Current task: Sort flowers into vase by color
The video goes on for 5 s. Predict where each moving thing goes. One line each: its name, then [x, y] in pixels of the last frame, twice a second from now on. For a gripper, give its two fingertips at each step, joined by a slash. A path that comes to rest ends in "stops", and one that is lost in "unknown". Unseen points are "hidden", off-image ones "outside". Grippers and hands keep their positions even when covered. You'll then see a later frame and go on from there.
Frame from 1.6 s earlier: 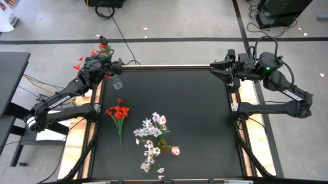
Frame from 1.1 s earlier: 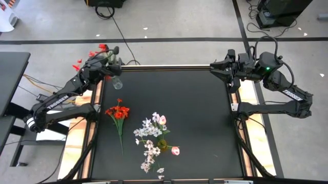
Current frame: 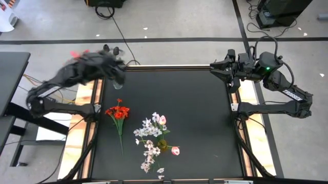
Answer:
orange-red flower bunch: [118, 121] [118, 121] [118, 121] [118, 121] [118, 121] [118, 121] [119, 121] [125, 117] [131, 113] [139, 94] [137, 69]
robot's left gripper: [123, 62]/[127, 66] [125, 77]/[130, 78] [130, 90]/[135, 92] [123, 101]/[129, 101] [117, 121]/[128, 120] [115, 127]/[126, 125] [118, 126]/[123, 125] [123, 126]/[123, 126] [127, 120]/[128, 120] [141, 101]/[141, 101] [138, 68]/[138, 69]

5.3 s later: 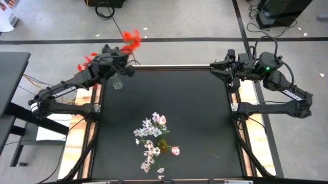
orange-red flower bunch: [128, 52] [115, 50] [110, 52] [107, 53] [107, 54] [110, 57] [112, 60] [113, 62] stops
red poppy bunch: [95, 72] [96, 73] [96, 71] [95, 69] [96, 67] [96, 67] [96, 67] [95, 71] [94, 75] [93, 79] [91, 82]
robot's left gripper: [129, 54]/[129, 54] [117, 52]/[117, 52] [109, 52]/[109, 52] [109, 56]/[110, 56] [108, 56]/[109, 57] [104, 58]/[111, 59] [110, 66]/[118, 67] [116, 69]/[122, 72] [106, 57]/[113, 63] [116, 49]/[124, 55] [111, 45]/[120, 51]

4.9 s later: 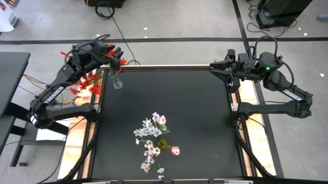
red poppy bunch: [91, 82] [91, 82] [90, 82] [90, 82] [89, 83] [89, 82] [89, 81] [88, 78] [86, 76] stops
robot's left gripper: [115, 47]/[123, 52] [98, 40]/[107, 46] [89, 58]/[95, 61] [93, 67]/[94, 68] [106, 82]/[106, 82] [114, 86]/[114, 86] [122, 95]/[122, 95] [112, 103]/[112, 103] [106, 96]/[106, 96] [114, 83]/[114, 83] [104, 75]/[105, 75]

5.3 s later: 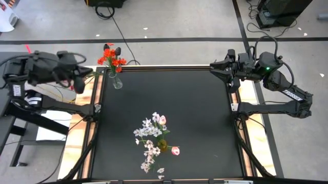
red poppy bunch: [84, 75] [84, 75] [83, 74] [88, 73] [95, 71] stops
robot's left gripper: [94, 70]/[94, 70] [82, 75]/[82, 75] [77, 72]/[77, 72] [88, 78]/[88, 78] [93, 72]/[93, 72] [114, 72]/[114, 72] [138, 73]/[138, 73] [149, 84]/[150, 84] [140, 101]/[140, 101] [129, 106]/[128, 110] [131, 108]/[131, 111]

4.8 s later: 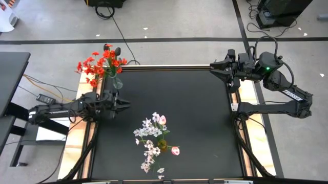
robot's left gripper: [131, 104]/[130, 107] [131, 110]/[130, 113] stops
robot's right gripper: [211, 71]/[210, 65] [211, 71]/[210, 65] [211, 71]/[210, 65] [211, 71]/[210, 65] [211, 71]/[210, 65] [211, 71]/[210, 65] [212, 78]/[210, 71] [210, 85]/[208, 80] [217, 92]/[217, 92] [209, 99]/[209, 99] [206, 102]/[206, 101]

